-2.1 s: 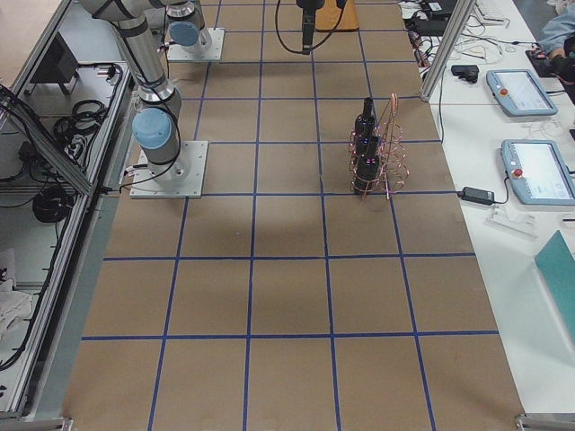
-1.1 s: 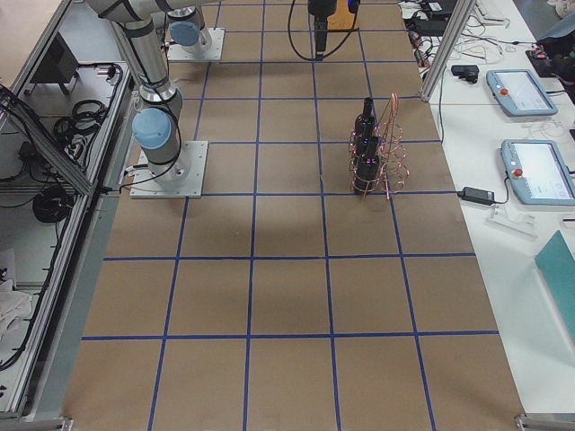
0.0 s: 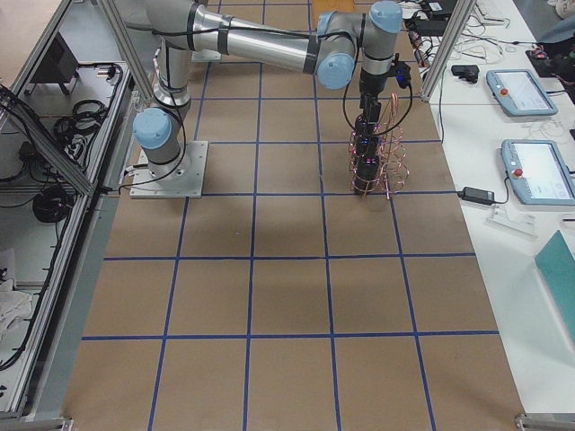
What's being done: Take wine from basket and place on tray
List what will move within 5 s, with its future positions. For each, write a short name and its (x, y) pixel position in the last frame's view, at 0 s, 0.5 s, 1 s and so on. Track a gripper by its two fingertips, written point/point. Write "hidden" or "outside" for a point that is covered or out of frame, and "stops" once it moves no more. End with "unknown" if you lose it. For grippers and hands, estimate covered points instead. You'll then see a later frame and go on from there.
dark wine bottle: (366, 148) (366, 148) (366, 148) (367, 139) (369, 129) (345, 118) (314, 106) (302, 85) (296, 69) (290, 55) (285, 44)
right gripper: (368, 121)/(367, 115) (370, 124)/(369, 119) (371, 126)/(371, 122) (373, 114)/(373, 110) (375, 102)/(375, 98) (351, 91)/(351, 86) (320, 79)/(320, 75) (306, 57)/(306, 54) (297, 42)/(298, 39) (288, 29)/(291, 27) (281, 19)/(285, 18)

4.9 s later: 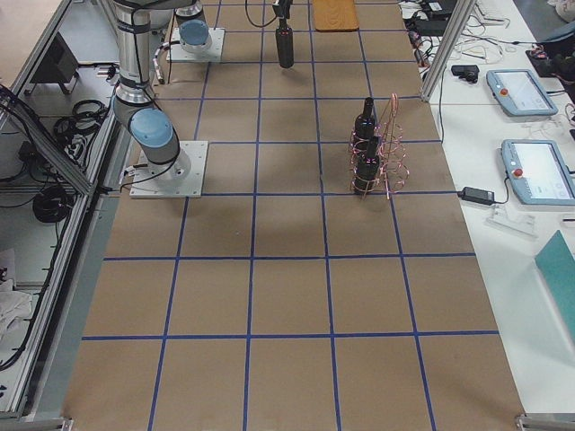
right gripper: (281, 19)/(285, 18) (281, 19)/(285, 19) (281, 20)/(285, 19) (282, 21)/(286, 20) (285, 22)/(290, 20) (289, 20)/(293, 17) (299, 33)/(302, 29) (310, 46)/(311, 42) (316, 55)/(316, 50) stops

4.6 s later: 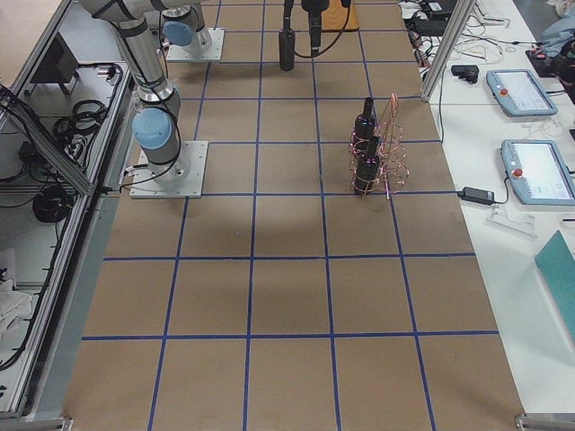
dark wine bottle: (287, 47) (289, 43) (291, 40) (313, 19) (330, 4) (336, 0) stops

